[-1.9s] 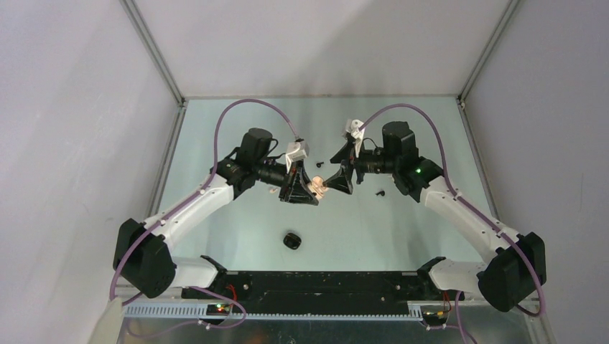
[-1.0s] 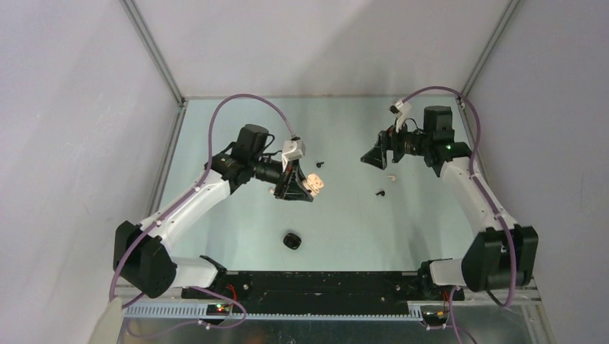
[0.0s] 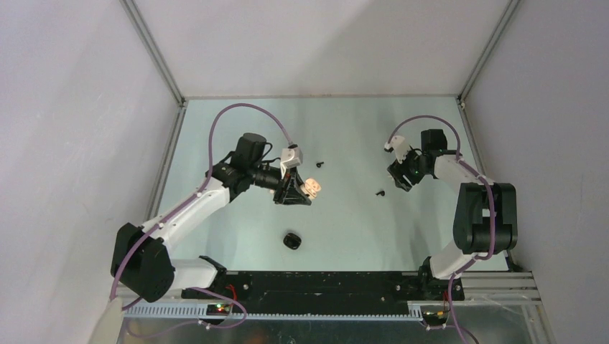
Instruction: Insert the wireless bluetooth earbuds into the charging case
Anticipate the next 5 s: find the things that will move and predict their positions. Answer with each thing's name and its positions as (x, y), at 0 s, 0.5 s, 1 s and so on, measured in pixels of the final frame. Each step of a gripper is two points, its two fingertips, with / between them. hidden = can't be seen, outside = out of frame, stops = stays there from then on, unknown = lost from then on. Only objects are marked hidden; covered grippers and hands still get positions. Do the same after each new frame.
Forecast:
pale pink earbud: hidden hidden hidden hidden hidden (347, 181) (332, 189) (322, 194) stops
robot's left gripper: (312, 197)/(312, 202) (311, 197)/(311, 203) (311, 199)/(311, 204) (312, 200)/(312, 205) (312, 196)/(312, 201) (310, 180)/(312, 186) (310, 187)/(311, 194) (311, 196)/(311, 203) stops
robot's right gripper: (397, 184)/(407, 172) (395, 183)/(401, 171) (393, 183)/(397, 174) (393, 178)/(394, 176) (387, 175)/(388, 172) (354, 184)/(355, 181) (334, 192)/(335, 190) (326, 197)/(327, 195) stops

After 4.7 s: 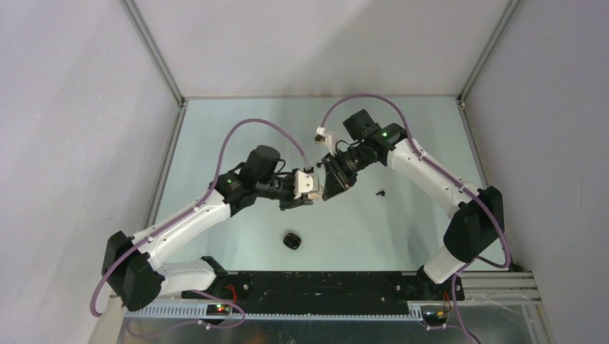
robot's right gripper: (324, 197)/(325, 196) (323, 199)/(325, 198) (322, 196)/(324, 195) (322, 196)/(323, 195) (317, 197)/(321, 195) (320, 195)/(324, 191) (322, 195)/(326, 191) (325, 193)/(327, 189) (333, 183)/(335, 176) (337, 194)/(336, 182) (333, 207)/(330, 194)

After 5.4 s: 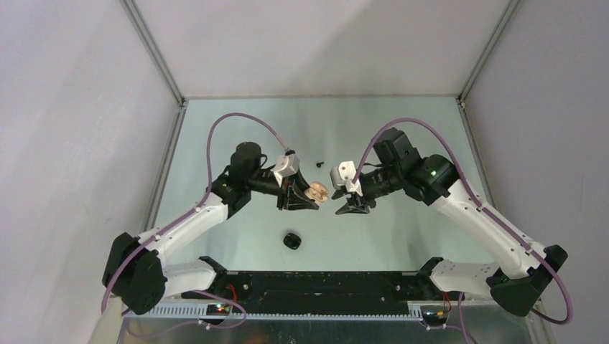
pale pink charging case: (317, 192) (316, 193) (315, 195) (314, 196) (312, 195) (289, 182) (256, 169) (252, 195) stops
pale pink earbud: (322, 197) (320, 198) (318, 200) (317, 201) (314, 199) (292, 186) (260, 173) (256, 198) stops
robot's left gripper: (320, 200)/(319, 206) (320, 201)/(319, 207) (320, 202)/(318, 208) (319, 205)/(318, 211) (318, 207)/(316, 213) (294, 182)/(295, 188) (260, 176)/(262, 183) (254, 199)/(256, 206) stops
robot's right gripper: (335, 212)/(332, 199) (330, 216)/(326, 203) (327, 215)/(323, 203) (325, 212)/(322, 199) (321, 215)/(317, 202) (330, 186)/(330, 159) (298, 152)/(303, 131) (274, 189)/(273, 171) (273, 193)/(272, 176) (270, 191)/(269, 180) (271, 190)/(271, 185)

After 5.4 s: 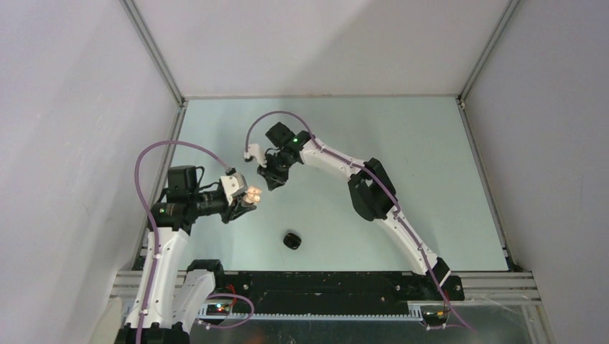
pale pink charging case: (251, 196) (252, 197) (253, 198) (253, 198) (253, 198) (254, 205) (256, 222) (258, 235) (258, 237) (259, 236) (259, 232)
pale pink earbud: (255, 199) (256, 199) (257, 201) (257, 201) (257, 201) (258, 208) (258, 226) (259, 238) stops
robot's left gripper: (253, 200)/(256, 206) (254, 200)/(257, 206) (255, 202)/(257, 208) (255, 202)/(257, 208) (255, 202)/(257, 208) (255, 204)/(257, 210) (259, 224)/(259, 232) (261, 234)/(260, 241) (261, 234)/(260, 241) (262, 236)/(260, 244) (261, 229)/(261, 237)
robot's right gripper: (271, 188)/(271, 185) (317, 169)/(320, 167) (343, 188)/(350, 187) (349, 180)/(359, 178) (354, 186)/(362, 181) (349, 192)/(356, 186) (340, 200)/(346, 192) (346, 187)/(352, 180) (346, 178)/(353, 172) (346, 182)/(353, 177) (344, 190)/(350, 186)

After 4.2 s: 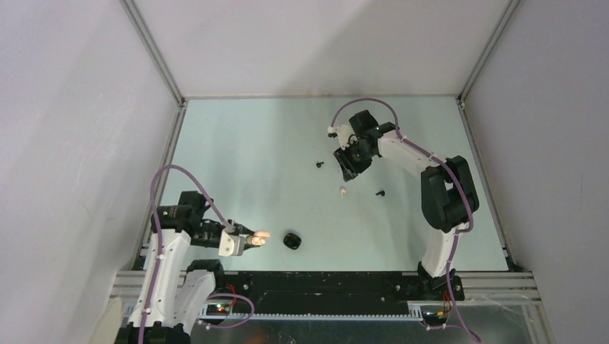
pale pink charging case: (259, 239) (259, 234) (259, 230) stops
pale pink earbud: (343, 191) hidden hidden hidden hidden (340, 195) (342, 196) (348, 201) (351, 206) stops
robot's right gripper: (346, 179)/(352, 174) (346, 185)/(352, 181) (344, 190)/(349, 185) (338, 196)/(341, 191) (341, 196)/(343, 192) (332, 188)/(335, 185) (339, 193)/(341, 191) (347, 198)/(349, 196) (353, 204)/(356, 202) stops

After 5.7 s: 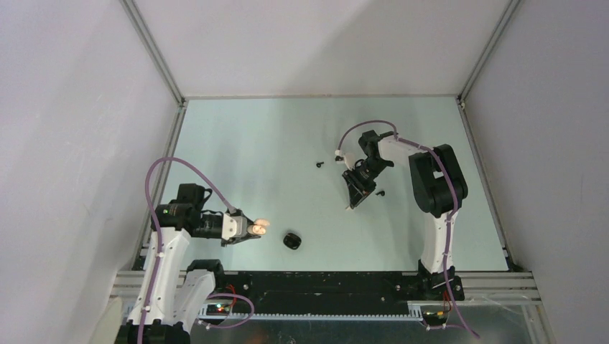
pale pink charging case: (259, 227) (259, 227) (259, 226) (259, 226) (259, 226) (259, 226) (259, 226) (258, 220) (264, 196) (271, 185) (279, 177)
pale pink earbud: (261, 231) (261, 231) (261, 230) (261, 230) (261, 230) (261, 230) (261, 230) (261, 224) (267, 199) (275, 188) (282, 181)
pale pink earbud: (349, 208) (348, 208) (348, 206) (347, 206) (347, 206) (346, 206) (346, 206) (345, 200) (335, 166) (319, 162) (302, 167)
robot's left gripper: (261, 227)/(261, 235) (261, 228)/(261, 236) (261, 226)/(261, 234) (261, 226)/(261, 234) (261, 226)/(261, 234) (261, 226)/(261, 234) (261, 226)/(261, 234) (261, 222)/(261, 230) (263, 197)/(264, 204) (281, 189)/(283, 196) (285, 179)/(288, 185)
robot's right gripper: (352, 207)/(354, 205) (352, 206)/(353, 205) (352, 200)/(352, 199) (351, 207)/(355, 204) (350, 208)/(354, 205) (350, 208)/(354, 205) (349, 208)/(353, 206) (350, 204)/(352, 202) (341, 165)/(343, 163) (324, 162)/(326, 159) (311, 165)/(313, 162)

